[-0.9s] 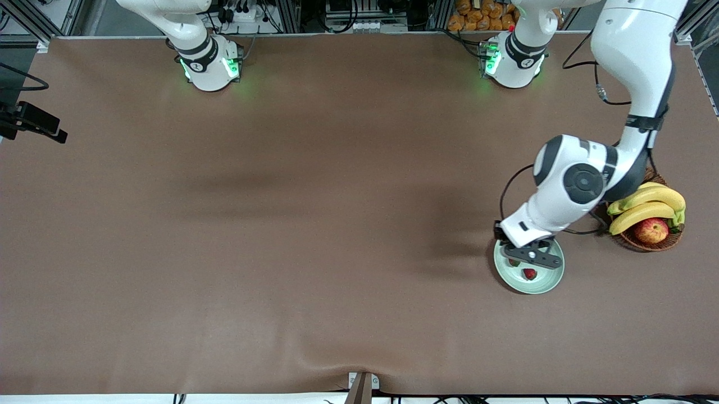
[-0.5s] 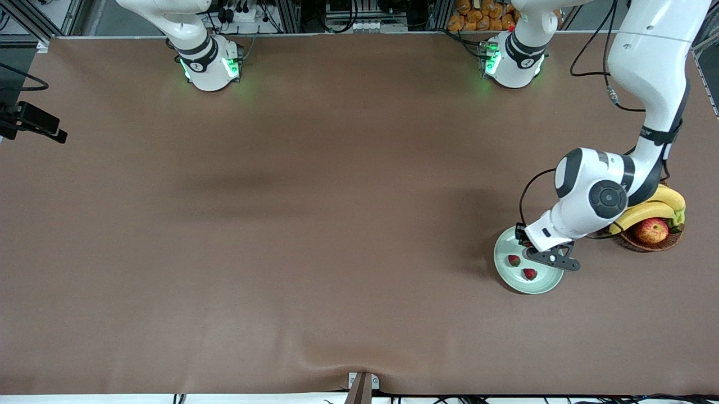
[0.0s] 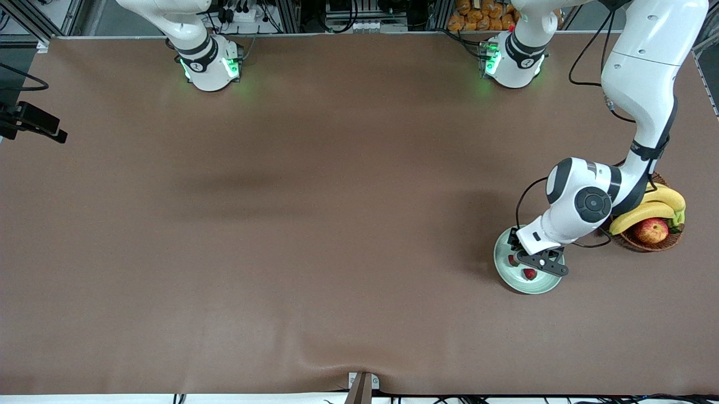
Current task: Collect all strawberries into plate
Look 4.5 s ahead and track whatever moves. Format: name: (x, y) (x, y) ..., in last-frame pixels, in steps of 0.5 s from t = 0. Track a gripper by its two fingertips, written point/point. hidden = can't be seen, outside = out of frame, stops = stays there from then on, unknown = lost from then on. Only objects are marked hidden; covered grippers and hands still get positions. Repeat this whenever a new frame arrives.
robot's left gripper: (513, 248)/(532, 255) (512, 251)/(543, 261) (502, 253)/(534, 265) (513, 250)/(548, 263) (528, 235)/(568, 248) (540, 197)/(584, 207) (562, 176)/(608, 184) (573, 178)/(620, 185) (605, 167)/(657, 170) (617, 162)/(668, 164)

